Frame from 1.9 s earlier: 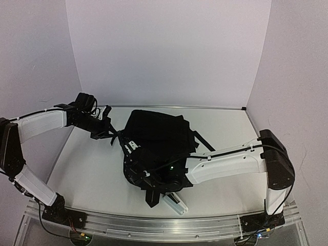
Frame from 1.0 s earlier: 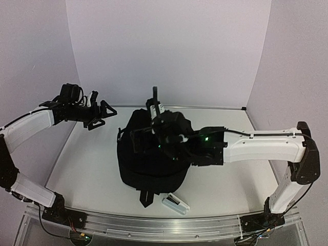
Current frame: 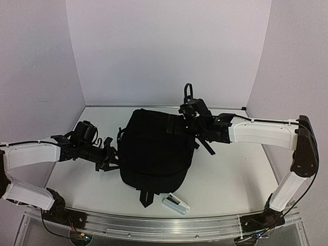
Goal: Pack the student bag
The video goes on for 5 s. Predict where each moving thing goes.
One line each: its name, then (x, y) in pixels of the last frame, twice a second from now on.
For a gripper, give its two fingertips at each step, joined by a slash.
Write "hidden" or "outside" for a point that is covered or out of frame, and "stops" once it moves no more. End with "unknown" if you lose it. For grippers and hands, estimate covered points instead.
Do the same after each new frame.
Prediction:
black backpack: (155, 152) (148, 146) (144, 134) (145, 133) (146, 133) (148, 133) (151, 137) stops
robot's left gripper: (123, 166)/(126, 161) (111, 142)/(111, 142) (107, 117)/(115, 112) (95, 133)/(106, 125) (105, 141)/(108, 138) (113, 127)/(113, 126) (99, 114)/(111, 109) (118, 130)/(129, 126) (124, 134)/(134, 131) (127, 139)/(139, 136) (134, 136)/(142, 134)
robot's right gripper: (167, 123)/(188, 125) (174, 126)/(195, 129) (176, 129)/(196, 134) (172, 118)/(187, 122) (172, 129)/(176, 129) (171, 141)/(172, 141) (165, 133)/(176, 135) (149, 145)/(157, 146) (147, 143)/(154, 144) (148, 141)/(149, 141) (151, 138)/(151, 138)

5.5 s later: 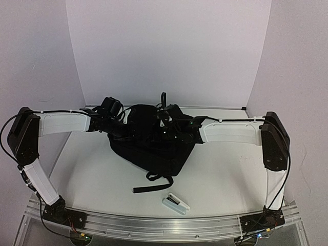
robot's left gripper: (139, 138)/(140, 137) (140, 138)/(140, 138) (137, 142)/(137, 142) (130, 142)/(138, 141) (141, 129)/(156, 132) (140, 129)/(152, 132) (142, 130)/(144, 131) (139, 134)/(140, 134) (142, 138)/(142, 138) stops
robot's right gripper: (153, 134)/(154, 134) (162, 125)/(162, 125) (175, 111)/(176, 111) (176, 111)/(180, 112) (188, 106)/(206, 111) (190, 128)/(207, 135) (185, 139)/(193, 144) (185, 135)/(186, 135) (191, 119)/(202, 122) (172, 121)/(191, 120) (146, 132)/(166, 128)

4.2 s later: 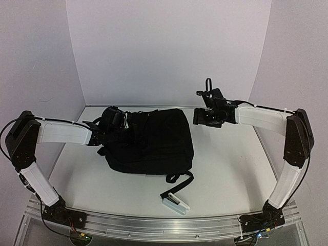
black backpack: (150, 142) (150, 142) (150, 142) (150, 142) (152, 142) (154, 142) (158, 142) stops
robot's left gripper: (142, 138)/(142, 137) (144, 138)/(145, 137) (144, 138)/(144, 138) (144, 138)/(144, 138) (145, 138)/(145, 137) (144, 136)/(149, 133) (135, 142)/(142, 148) (158, 187)/(160, 201) (171, 191)/(171, 208) (174, 197)/(173, 209) (171, 200)/(171, 208)
robot's right gripper: (194, 119)/(210, 121) (154, 120)/(176, 119) (147, 137)/(167, 133) (152, 137)/(169, 134) (163, 128)/(165, 128) (167, 124)/(167, 124) (169, 121)/(170, 121) stops

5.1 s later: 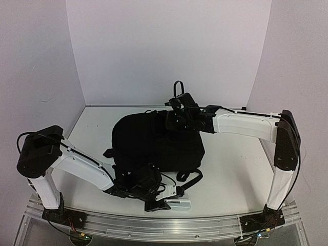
light blue and white stapler: (176, 204) (163, 175) (147, 125) (153, 124) (159, 123) (161, 125) (160, 129) (160, 132) hidden hidden hidden
robot's left gripper: (169, 200)/(170, 208) (155, 177)/(158, 183) (138, 130)/(144, 133) (147, 129)/(152, 132) (150, 126)/(155, 129) (161, 129)/(166, 131) (157, 126)/(167, 128) (136, 106)/(150, 106) (134, 115)/(147, 112) (137, 121)/(151, 117) (148, 121)/(155, 119)
robot's right gripper: (171, 122)/(171, 122) (171, 122)/(172, 122) (171, 120)/(171, 120) (170, 119)/(171, 119) (170, 121)/(170, 121) (167, 123)/(167, 123) (167, 123)/(167, 123) (164, 125)/(164, 125) (150, 137)/(157, 138) (158, 107)/(171, 112) (159, 109)/(169, 114)

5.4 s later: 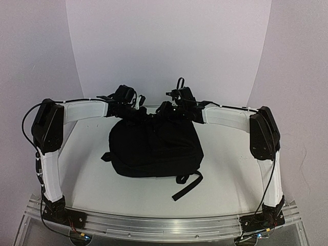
robot's left gripper: (150, 123)/(151, 123) (150, 124)/(151, 124) (150, 124)/(151, 124) (150, 123)/(151, 123) (150, 124)/(151, 124) (150, 124)/(151, 124) (145, 120)/(152, 117) (148, 119)/(154, 116) (154, 120)/(154, 120) (160, 124)/(160, 124) (160, 119)/(160, 118)
robot's right gripper: (157, 112)/(166, 117) (155, 113)/(161, 117) (155, 119)/(161, 120) (154, 122)/(159, 121) (154, 120)/(155, 119) (154, 121)/(154, 121) (153, 123)/(153, 123) (152, 127)/(152, 127) (161, 119)/(166, 118) (165, 119)/(173, 118) (163, 125)/(170, 123)

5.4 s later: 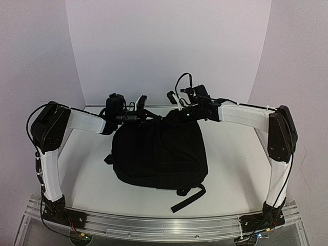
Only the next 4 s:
robot's left gripper: (159, 118)/(159, 118) (159, 119)/(159, 118) (157, 119)/(160, 115) (156, 116)/(161, 111) (158, 122)/(161, 120) stops
robot's right gripper: (163, 122)/(167, 121) (163, 123)/(164, 123) (164, 124)/(164, 124) (161, 128)/(161, 128) (160, 128)/(161, 128) (161, 132)/(161, 132) (165, 141)/(165, 140) (167, 154)/(167, 154) (167, 164)/(167, 164)

